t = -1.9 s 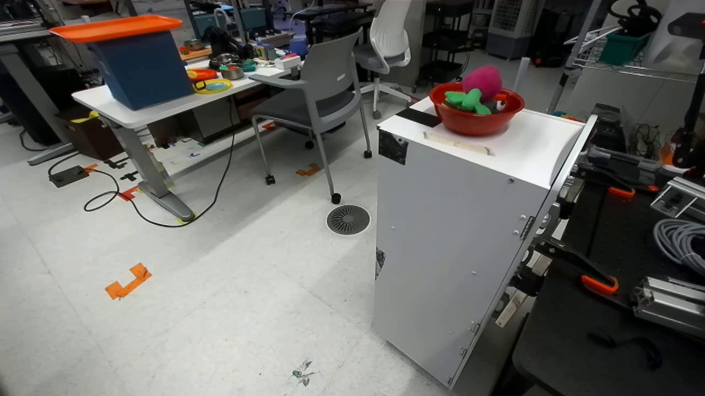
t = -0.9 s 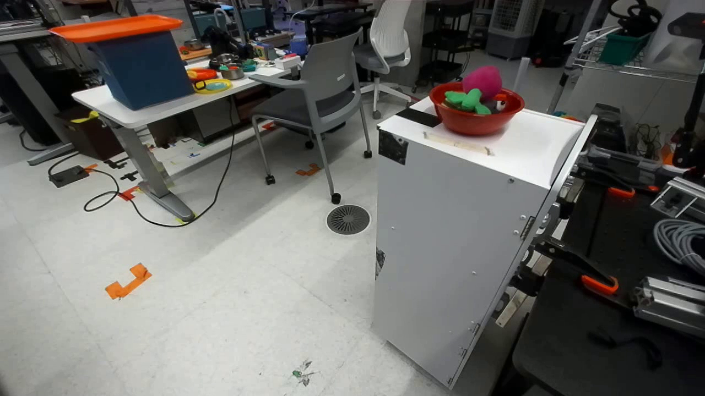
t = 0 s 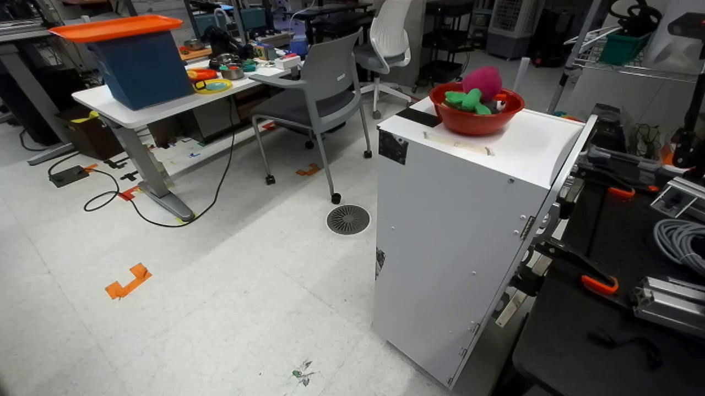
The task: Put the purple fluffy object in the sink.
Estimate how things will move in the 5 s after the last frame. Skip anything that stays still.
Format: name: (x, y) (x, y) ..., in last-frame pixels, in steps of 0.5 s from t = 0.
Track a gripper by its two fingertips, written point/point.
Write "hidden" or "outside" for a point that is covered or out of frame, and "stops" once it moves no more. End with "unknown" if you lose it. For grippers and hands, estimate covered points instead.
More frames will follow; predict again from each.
robot gripper: outside outside outside outside outside (518, 35)/(501, 26) (514, 43)/(494, 33) (505, 52)/(486, 41) (495, 61)/(478, 47) (492, 66)/(476, 50) (496, 71)/(479, 54)

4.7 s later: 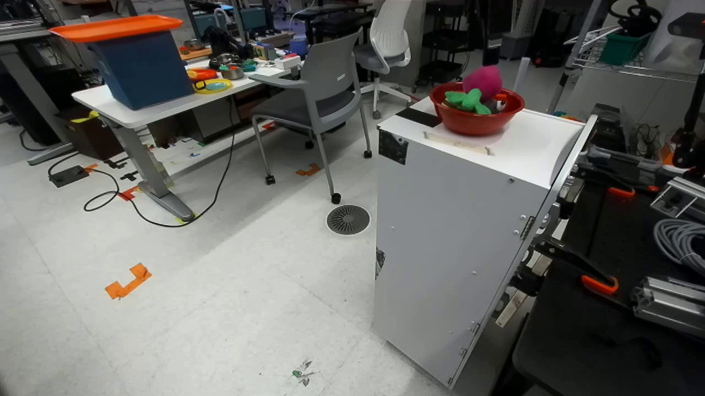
purple plush vegetable with green leaves: (477, 89) (477, 89) (478, 89) (479, 90) (482, 85) (493, 64) (511, 39) (535, 23) (560, 19) (569, 13) (552, 25)
robot gripper: (491, 66)/(475, 50) (499, 73)/(481, 56) (498, 78)/(484, 63) (497, 82)/(487, 70) (499, 79)/(492, 70) (509, 60)/(503, 51) (526, 36)/(519, 28) (549, 19)/(542, 13) (574, 16)/(566, 9) (583, 10)/(575, 4) outside

